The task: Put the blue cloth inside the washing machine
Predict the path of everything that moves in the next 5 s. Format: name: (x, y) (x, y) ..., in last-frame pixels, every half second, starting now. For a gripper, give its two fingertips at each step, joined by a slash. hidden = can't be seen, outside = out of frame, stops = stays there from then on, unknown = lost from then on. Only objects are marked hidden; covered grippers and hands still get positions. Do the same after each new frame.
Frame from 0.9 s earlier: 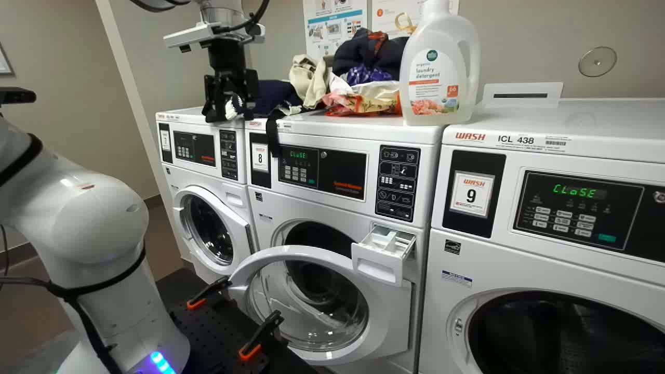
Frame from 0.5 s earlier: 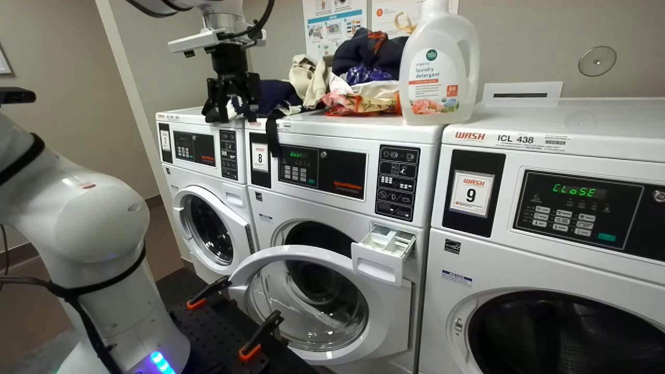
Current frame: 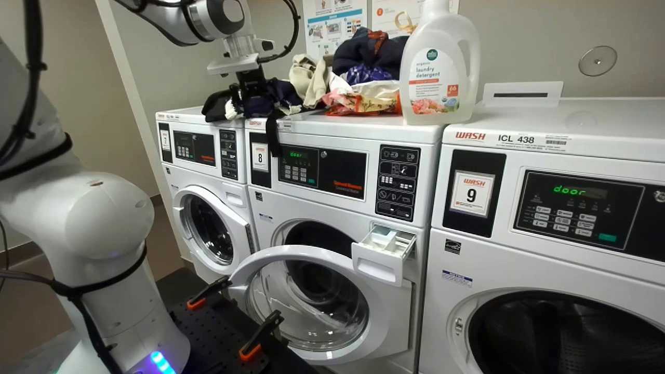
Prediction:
navy and cream knitted cloth: (264, 99) (263, 99) (263, 100) (263, 100) (259, 97) (247, 84) (237, 84) (226, 85) (241, 127) (270, 191) (290, 184)
black garment with long strap: (239, 110) (239, 110) (239, 110) (239, 110) (237, 111) (234, 112) (232, 118) (231, 124) (227, 120) stops
cream cloth: (309, 81) (309, 81) (309, 81) (309, 81) (308, 81) (307, 82) (304, 86) (301, 91) stops
gripper: (276, 115)/(251, 118) (280, 94)/(257, 97) (273, 95)/(253, 97) (266, 97)/(259, 98) (251, 86)/(248, 86) (239, 56)/(236, 56) (233, 39)/(229, 39) (216, 35)/(212, 34) (234, 54)/(230, 54) (259, 100)/(256, 100) (285, 101)/(282, 102)

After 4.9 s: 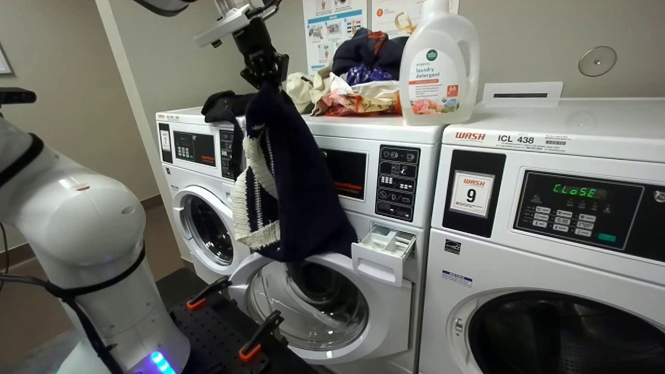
navy and cream knitted cloth: (289, 184) (300, 180) (308, 177) (307, 197) (307, 218) (306, 231) (307, 253) (308, 278) (310, 299) stops
gripper: (281, 103)/(278, 103) (301, 96)/(298, 97) (302, 85)/(300, 86) (299, 114)/(296, 115) (296, 141)/(294, 141) (302, 147)/(297, 148) (309, 139)/(291, 144) (309, 136)/(287, 142) (297, 130)/(275, 136) (278, 108)/(254, 113) (273, 90)/(248, 96)

